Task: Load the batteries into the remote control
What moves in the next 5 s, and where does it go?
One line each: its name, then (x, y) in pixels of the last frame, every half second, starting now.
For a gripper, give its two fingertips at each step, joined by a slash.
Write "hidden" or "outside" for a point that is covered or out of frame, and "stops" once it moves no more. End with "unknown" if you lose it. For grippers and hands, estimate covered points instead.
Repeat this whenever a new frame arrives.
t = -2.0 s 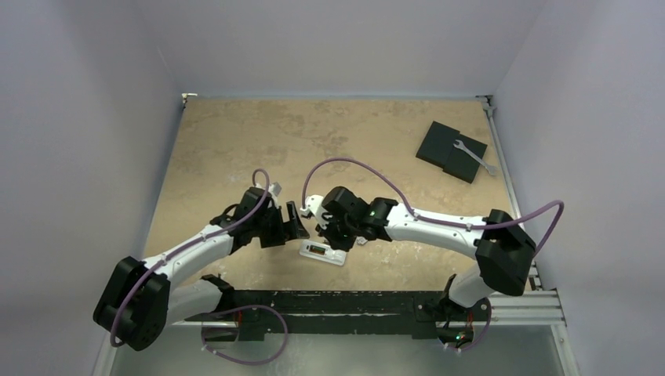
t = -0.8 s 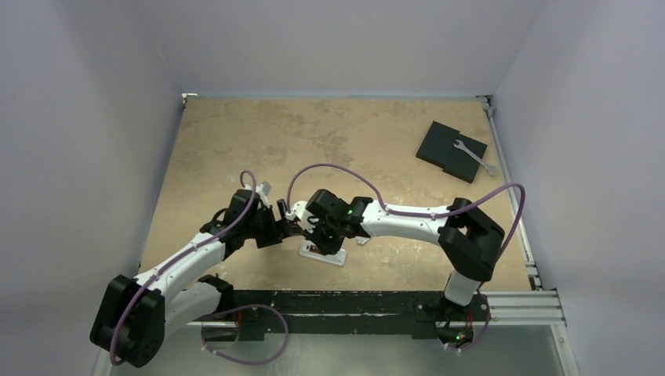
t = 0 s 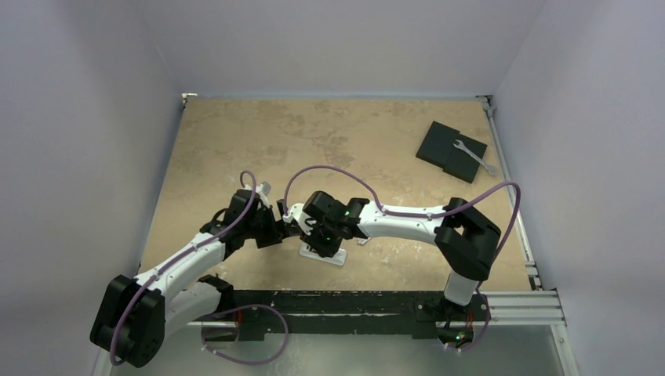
robot's left gripper: (282, 239)/(302, 231) (282, 239)/(303, 231) (285, 241)/(304, 233) (293, 246)/(311, 240) (301, 250)/(317, 246) (303, 255)/(318, 250) stops

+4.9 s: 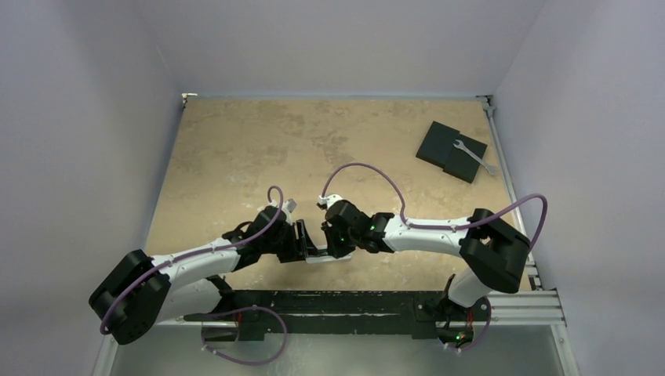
robot's right gripper: (328, 252)/(330, 252) (329, 252)/(330, 251) (325, 253)/(326, 252) (326, 251)/(327, 250) (330, 248)/(334, 245) (339, 240)/(347, 235) (344, 234)/(369, 228) (354, 236)/(381, 241) (356, 234)/(376, 243) stops

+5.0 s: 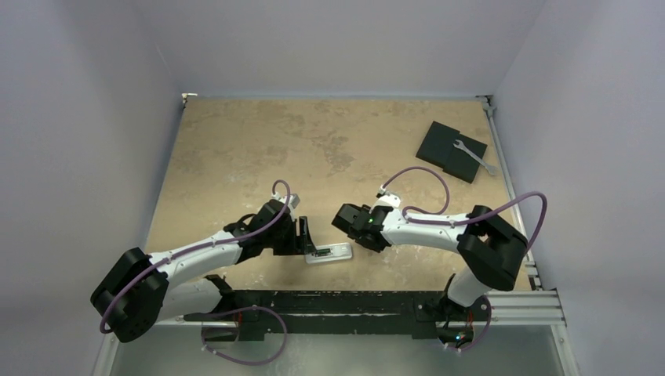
robot's left gripper: (298, 250)/(315, 250) (298, 250)/(315, 250) (298, 250)/(315, 250) (298, 250)/(315, 250) (297, 249)/(316, 249) (305, 235)/(325, 237) (310, 239)/(329, 240) (315, 246)/(333, 247) (316, 257)/(334, 260) (319, 266)/(336, 268) (326, 266)/(343, 268)

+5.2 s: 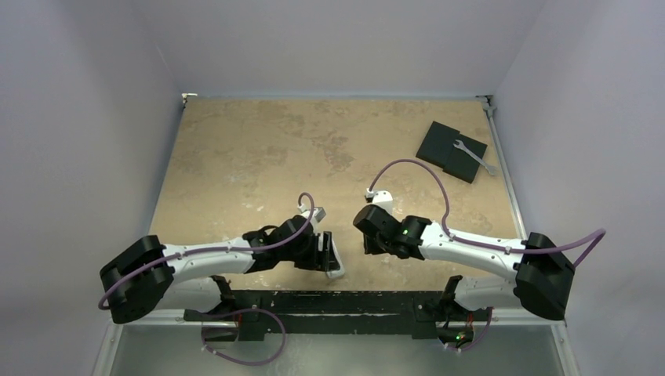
robot's left gripper: (321, 264)/(339, 266) (312, 250)/(332, 253) (296, 230)/(317, 231) (289, 217)/(310, 219) (280, 211)/(302, 214) stops
robot's right gripper: (366, 244)/(374, 243) (353, 250)/(360, 247) (341, 256)/(348, 253) (336, 264)/(343, 261) (331, 266)/(338, 263) stops

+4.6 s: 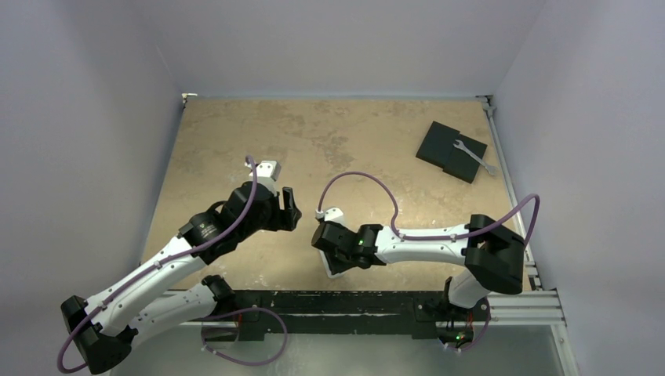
robot's right gripper: (331, 266)/(339, 263) (331, 265)/(338, 262) (331, 265)/(338, 262) (329, 265)/(339, 261) (327, 263)/(341, 257) (334, 258)/(334, 258) (333, 258)/(333, 258) (333, 260)/(334, 260) (332, 260)/(333, 260) (333, 257)/(335, 256) (339, 231)/(348, 228)

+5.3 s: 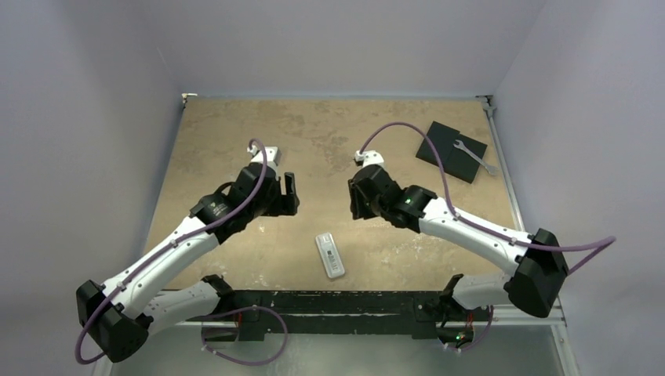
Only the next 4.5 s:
white remote control: (330, 256) (330, 256) (330, 256) hidden hidden hidden hidden (336, 238) (332, 234) (324, 229)
white battery cover: (332, 262) (332, 262) (332, 262) hidden hidden hidden hidden hidden (334, 238) (327, 234)
robot's left gripper: (272, 200)/(297, 201) (247, 190)/(271, 186) (243, 193)/(267, 187) (243, 193)/(267, 188) (243, 193)/(267, 187) (244, 193)/(268, 187) (250, 196)/(273, 191) (273, 208)/(293, 204) (292, 216)/(306, 211) (300, 209)/(308, 205)
robot's right gripper: (352, 207)/(364, 204) (357, 202)/(380, 198) (338, 243)/(358, 234) (326, 267)/(348, 255) (319, 271)/(341, 258) (325, 269)/(340, 261) (324, 268)/(340, 260) (331, 257)/(347, 250) (332, 247)/(344, 241) (324, 243)/(329, 240)

